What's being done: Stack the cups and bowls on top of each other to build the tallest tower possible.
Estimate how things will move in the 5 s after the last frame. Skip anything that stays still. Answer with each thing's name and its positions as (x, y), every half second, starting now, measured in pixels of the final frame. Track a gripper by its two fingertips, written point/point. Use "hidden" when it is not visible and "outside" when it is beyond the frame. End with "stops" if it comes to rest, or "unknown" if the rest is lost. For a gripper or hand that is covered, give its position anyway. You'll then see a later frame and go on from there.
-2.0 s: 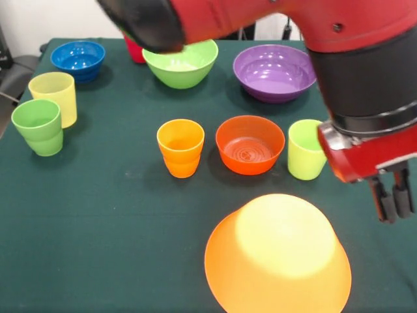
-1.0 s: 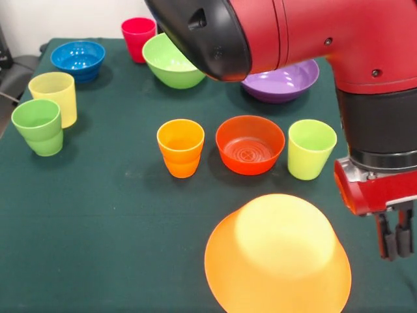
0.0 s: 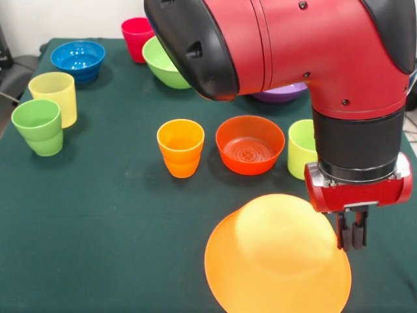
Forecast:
large orange bowl: (278, 263) (278, 263) (278, 263) (273, 261) (266, 258) (262, 256) (262, 256) (262, 256) (262, 256) (262, 256) (258, 255)
gripper: (357, 248)/(357, 248) (359, 257)/(359, 257) (368, 262)/(368, 262) (354, 265)/(354, 265) (348, 262)/(348, 262) (344, 263)/(344, 263) (343, 265)/(343, 265) (340, 275)/(340, 275) (340, 281)/(340, 281) (337, 259)/(337, 259) (337, 240)/(337, 240)

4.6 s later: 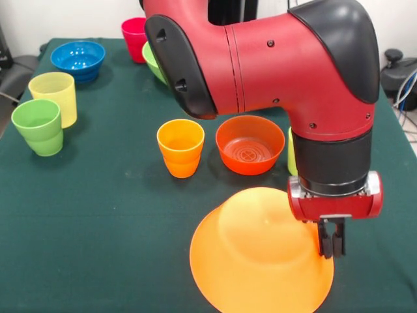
large orange bowl: (262, 256) (257, 255) (254, 254) (252, 255) (243, 256) (235, 253) (221, 247) stops
gripper: (337, 257)/(337, 257) (336, 236)/(336, 236) (329, 232)/(329, 232) (328, 234)/(328, 234) (323, 247)/(323, 247) (310, 260)/(310, 260) (290, 260)/(290, 260) (303, 236)/(303, 236) (339, 196)/(339, 196) (341, 175)/(308, 173) (310, 155)/(280, 151)

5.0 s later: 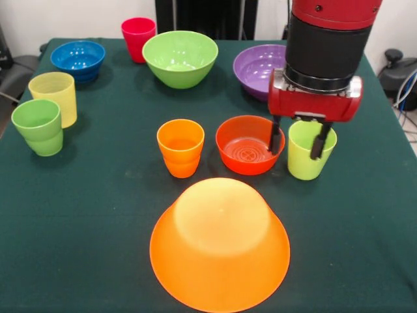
small red-orange bowl: (250, 145) (250, 145) (250, 145) (250, 145) (250, 145) (250, 145) (252, 142) (255, 137) (261, 130) (266, 126) (265, 128)
gripper: (313, 158)/(283, 154) (285, 149)/(259, 141) (276, 173)/(251, 163) (272, 181)/(248, 170) (255, 171)/(233, 159) (253, 172)/(232, 160) (254, 178)/(235, 166) (255, 182)/(237, 169) (260, 169)/(242, 156) (269, 154)/(250, 142) (268, 153)/(250, 140)

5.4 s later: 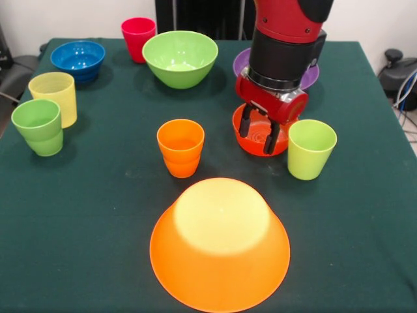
small red-orange bowl: (265, 128) (265, 128) (265, 128) (259, 128) (250, 128) (248, 125) (238, 120) (236, 115) (233, 112) (236, 92) (247, 73)
gripper: (265, 152)/(247, 139) (268, 148)/(251, 135) (268, 146)/(253, 133) (261, 161)/(247, 148) (256, 171)/(243, 157) (256, 170)/(242, 156) (254, 156)/(249, 151) (246, 146)/(246, 145) (240, 137)/(240, 137) (245, 116)/(245, 116) (261, 93)/(261, 93)

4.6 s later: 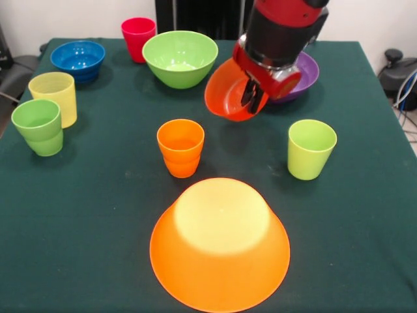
small red-orange bowl: (237, 89) (249, 68) (275, 59) (302, 63) (330, 85) (335, 113) (326, 142) (306, 166) (284, 180) (274, 189) (276, 196)
gripper: (248, 111)/(248, 111) (264, 90)/(264, 90) (301, 76)/(301, 76) (344, 80)/(344, 80) (381, 100)/(381, 100) (396, 133)/(396, 133) (381, 164)/(381, 164) (362, 190)/(362, 190) (343, 206)/(343, 206) (331, 215)/(331, 215) (333, 222)/(333, 222)

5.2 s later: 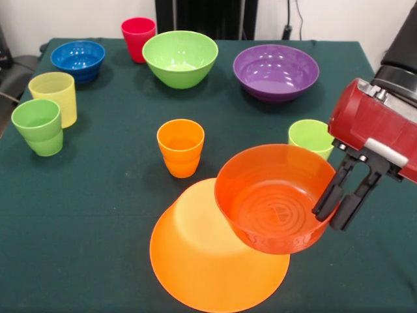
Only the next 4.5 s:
small red-orange bowl: (277, 198) (278, 207) (268, 213) (244, 210) (218, 201) (206, 198) (201, 197) (203, 194) (214, 191) (211, 193)
gripper: (333, 225)/(333, 225) (334, 232)/(334, 232) (326, 239)/(326, 239) (290, 235)/(290, 235) (257, 226)/(257, 226) (243, 224)/(243, 224) (234, 222)/(234, 222) (238, 218)/(238, 218) (250, 215)/(250, 215) (249, 217)/(249, 217)

